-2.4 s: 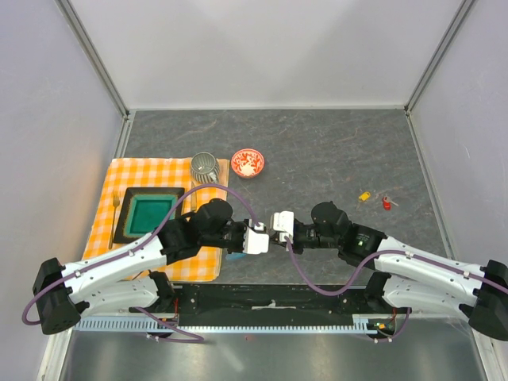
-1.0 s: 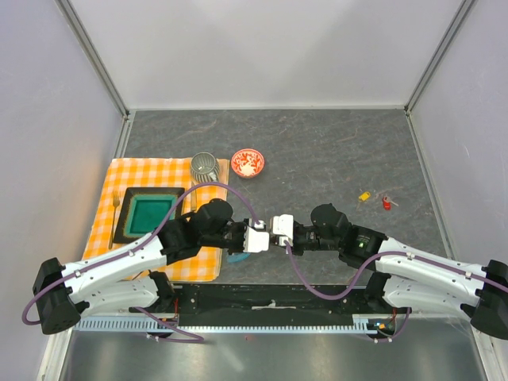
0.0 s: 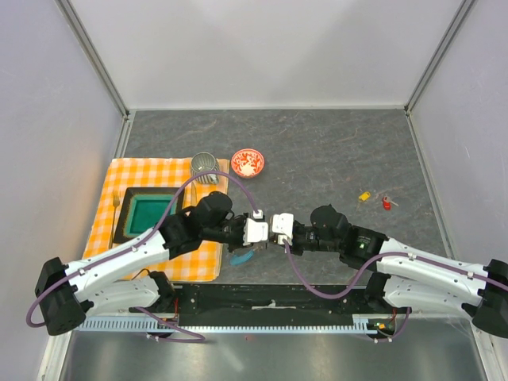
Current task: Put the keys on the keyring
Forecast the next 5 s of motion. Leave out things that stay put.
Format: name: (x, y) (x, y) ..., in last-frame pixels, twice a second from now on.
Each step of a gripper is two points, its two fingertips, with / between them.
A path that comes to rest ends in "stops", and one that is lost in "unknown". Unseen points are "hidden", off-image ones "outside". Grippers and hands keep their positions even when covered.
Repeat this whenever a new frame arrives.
keyring with blue handle: (248, 250) (250, 251) (251, 251) (256, 250) (264, 248) (270, 242) (275, 237) (275, 237) (274, 239) (277, 241) (281, 247)
robot's left gripper: (263, 240)/(263, 240) (263, 240)/(263, 240) (265, 238)/(265, 238) (265, 235)/(265, 235) (267, 231)/(267, 231) (270, 220)/(270, 220) (271, 221)/(271, 221) (273, 224)/(273, 224) (273, 223)/(273, 223) (271, 220)/(273, 227) (270, 218)/(273, 228)
robot's right gripper: (267, 241)/(267, 241) (268, 240)/(268, 240) (269, 243)/(269, 243) (268, 241)/(268, 241) (270, 240)/(271, 239) (281, 217)/(285, 210) (277, 224)/(279, 217) (275, 223)/(276, 218) (275, 223)/(275, 223) (277, 225)/(277, 225) (278, 228)/(278, 228)

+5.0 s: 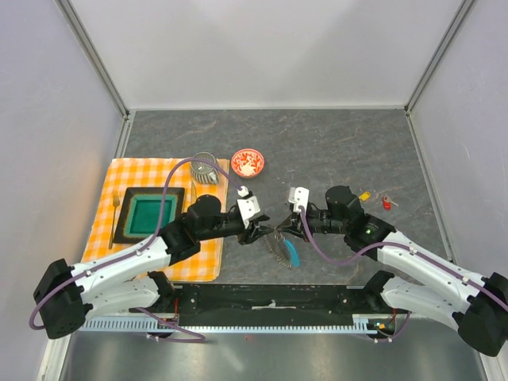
robot's left gripper: (270, 219)/(273, 229) (276, 223)/(278, 229) (276, 229)/(277, 230) (277, 228)/(277, 228) (276, 229)/(276, 230) stops
robot's right gripper: (278, 228)/(278, 228) (276, 229)/(276, 229) (276, 229)/(276, 229) (277, 229)/(277, 229) (277, 229)/(277, 229) (278, 228)/(278, 228) (281, 225)/(284, 218) (281, 242)/(283, 237) (279, 235)/(282, 229) (281, 227)/(286, 220) (279, 229)/(283, 220)

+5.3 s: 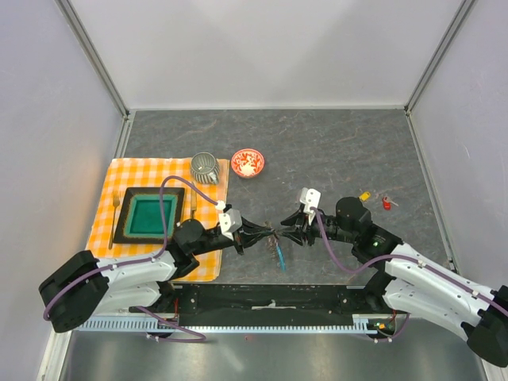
keyring with blue handle: (276, 247) (275, 248) (275, 250) (275, 250) (275, 250) (276, 249) (278, 252) (278, 250) (273, 243) (272, 238) (273, 238)
robot's left gripper: (273, 231)/(273, 231) (274, 234)/(274, 234) (275, 236)/(275, 236) (275, 235)/(275, 235) (275, 235)/(275, 235) (276, 234)/(276, 234) (278, 236)/(278, 236) (277, 231)/(277, 231) (274, 224)/(274, 224) (273, 220)/(273, 220) (273, 219)/(273, 219)
robot's right gripper: (278, 231)/(280, 223) (279, 230)/(280, 226) (281, 230)/(282, 224) (281, 231)/(284, 224) (280, 235)/(282, 228) (279, 231)/(279, 231) (276, 236)/(276, 236) (278, 229)/(278, 229) (285, 220)/(289, 214) (281, 229)/(287, 220) (276, 225)/(282, 216)

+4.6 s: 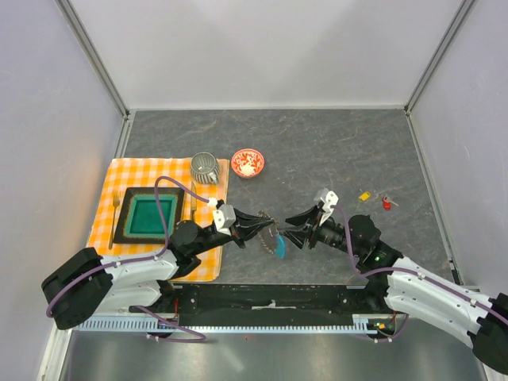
keyring with blue handle: (271, 237) (274, 239) (277, 241) (270, 250) (264, 255) (263, 256) (263, 255) (263, 256) (263, 256) (264, 254) (267, 249)
robot's left gripper: (273, 219)/(273, 219) (273, 219)/(273, 219) (275, 222)/(275, 222) (274, 227)/(274, 227) (274, 231)/(274, 231) (273, 230)/(273, 230) (273, 230)/(273, 230) (273, 230)/(273, 230) (273, 229)/(273, 229) stops
robot's right gripper: (279, 230)/(285, 220) (277, 223)/(282, 215) (276, 223)/(276, 223) (271, 232)/(271, 232) (270, 238)/(270, 238) (283, 226)/(287, 219) (279, 231)/(282, 225) (274, 231)/(278, 224) (275, 233)/(279, 227) (273, 229)/(276, 224) (277, 228)/(280, 224)

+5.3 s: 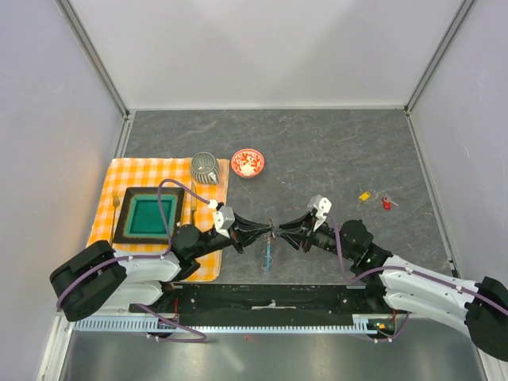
keyring with blue handle: (268, 247) (269, 248) (269, 248) (270, 249) (268, 247) (272, 240) (274, 237) (274, 237) (272, 238) (274, 238) (278, 238)
robot's right gripper: (276, 231)/(279, 226) (276, 231)/(278, 225) (276, 232)/(278, 226) (274, 235)/(275, 231) (275, 228)/(275, 228) (281, 219)/(281, 219) (276, 226)/(276, 226) (274, 230)/(274, 230) (273, 231)/(273, 231) stops

